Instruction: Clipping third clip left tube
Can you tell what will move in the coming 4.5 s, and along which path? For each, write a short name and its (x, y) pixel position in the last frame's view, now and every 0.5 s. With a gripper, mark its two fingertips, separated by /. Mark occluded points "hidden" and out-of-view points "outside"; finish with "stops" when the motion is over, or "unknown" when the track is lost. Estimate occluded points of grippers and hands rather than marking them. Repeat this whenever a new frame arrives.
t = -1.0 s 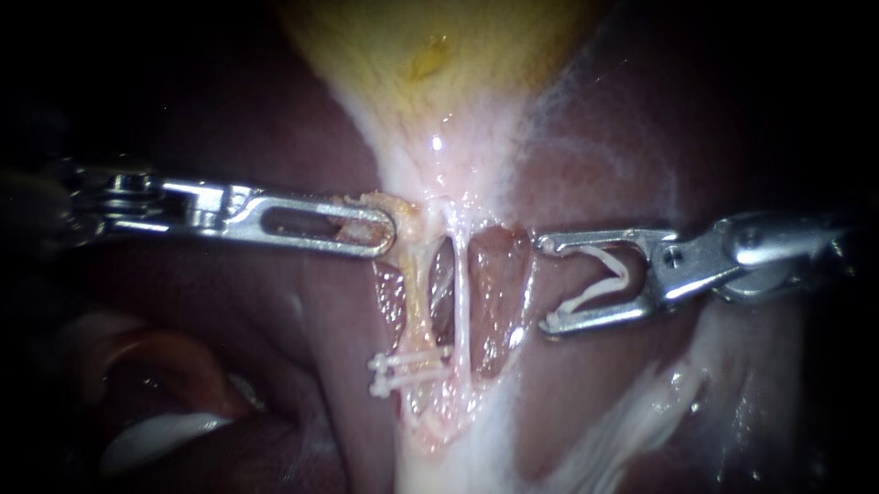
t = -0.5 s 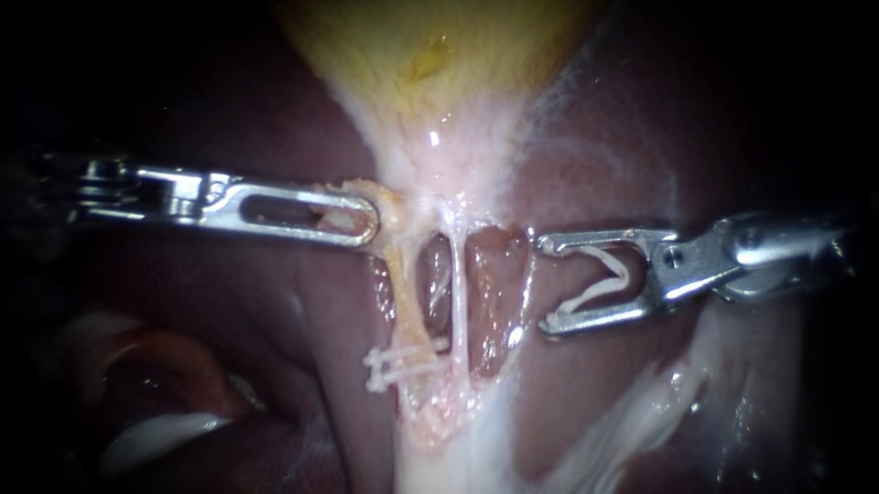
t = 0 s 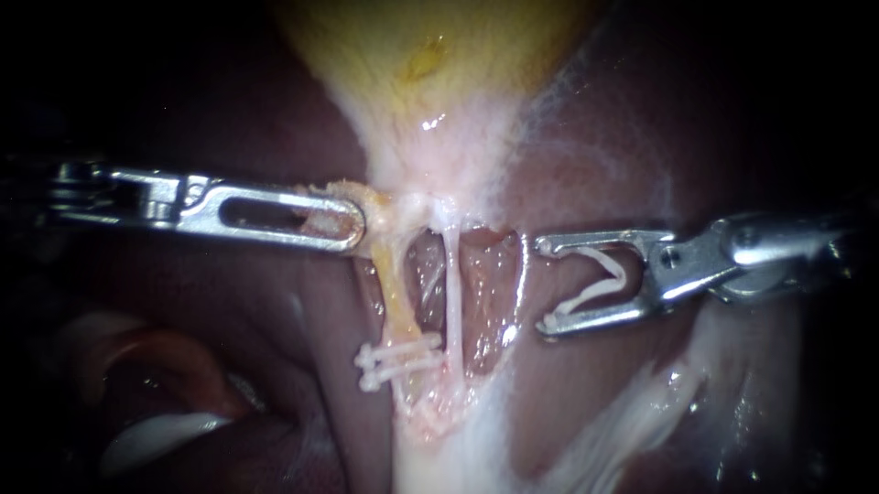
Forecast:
white surgical clip: (585, 285) (536, 301) (475, 303) (446, 312) (417, 321) (395, 324) (397, 304) (396, 291) (390, 289) (387, 284)
right gripper: (534, 244)/(540, 328) (489, 263)/(493, 343) (434, 272)/(430, 344) (404, 282)/(402, 352) (374, 292)/(374, 360) (351, 297)/(351, 362) (353, 277)/(351, 338) (348, 266)/(347, 324) (340, 274)/(339, 308) (341, 280)/(339, 292)

